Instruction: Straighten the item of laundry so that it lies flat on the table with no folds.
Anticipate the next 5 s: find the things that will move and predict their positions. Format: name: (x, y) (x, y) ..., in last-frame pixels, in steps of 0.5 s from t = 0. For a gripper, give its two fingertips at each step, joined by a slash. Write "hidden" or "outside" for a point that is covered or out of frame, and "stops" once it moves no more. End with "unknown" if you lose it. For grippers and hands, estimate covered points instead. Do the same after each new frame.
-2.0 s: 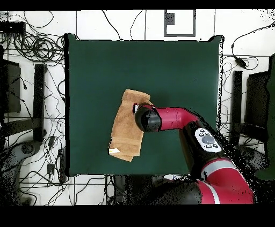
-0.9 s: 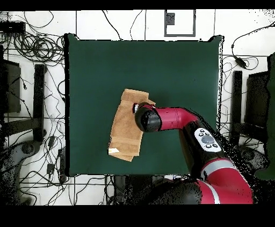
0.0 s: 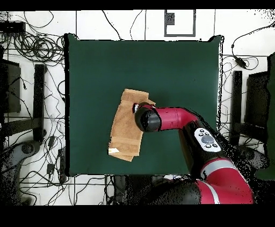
gripper: (139, 104)/(147, 105) (139, 104)/(147, 104) (139, 102)/(147, 103) (140, 99)/(148, 100) (146, 98)/(146, 98) (146, 98)/(146, 98) (146, 98)/(146, 98) (142, 97)/(150, 98) (143, 96)/(151, 97) (144, 92)/(152, 93) (146, 88)/(154, 89)

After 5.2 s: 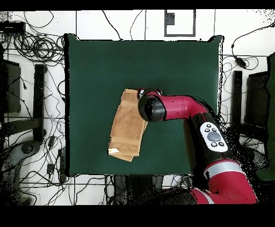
gripper: (146, 88)/(154, 89) (146, 88)/(154, 89) (146, 88)/(154, 89) (144, 89)/(152, 90) (143, 92)/(151, 93) (144, 92)/(152, 93) (143, 93)/(151, 94) (141, 96)/(149, 96) (144, 95)/(144, 95) stops

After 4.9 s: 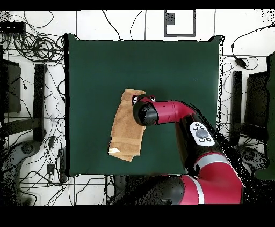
gripper: (144, 95)/(144, 95) (144, 95)/(144, 95) (144, 95)/(144, 95) (144, 95)/(144, 95) (139, 93)/(139, 93) (132, 91)/(132, 91) (132, 92)/(132, 92) (133, 92)/(133, 92) (129, 94)/(129, 94) (118, 95)/(118, 95) (118, 94)/(118, 94)

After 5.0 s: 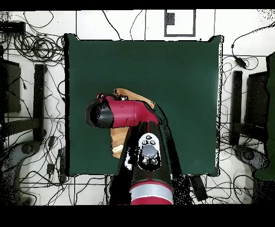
tan towel: (129, 122) (129, 121) (129, 121) (129, 121) (129, 121) (129, 121) (126, 120) (124, 120) stops
gripper: (118, 94)/(118, 94) (123, 94)/(123, 94) (121, 92)/(121, 92) (121, 92)/(121, 92) (121, 92)/(121, 92) (120, 91)/(120, 91) (109, 91)/(109, 91) (101, 92)/(101, 92) (104, 94)/(104, 94) (100, 94)/(107, 95) (100, 94)/(108, 96)

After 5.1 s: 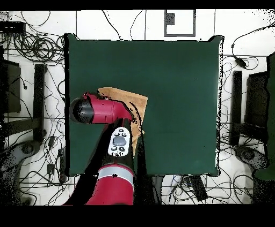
gripper: (100, 94)/(108, 96) (99, 94)/(108, 96) (101, 93)/(109, 95) (100, 95)/(109, 97) (113, 96)/(123, 100) (137, 103)/(146, 109) (135, 113)/(144, 118) (134, 120)/(144, 124) (135, 121)/(144, 124) (134, 125)/(144, 128) (134, 130)/(143, 133)

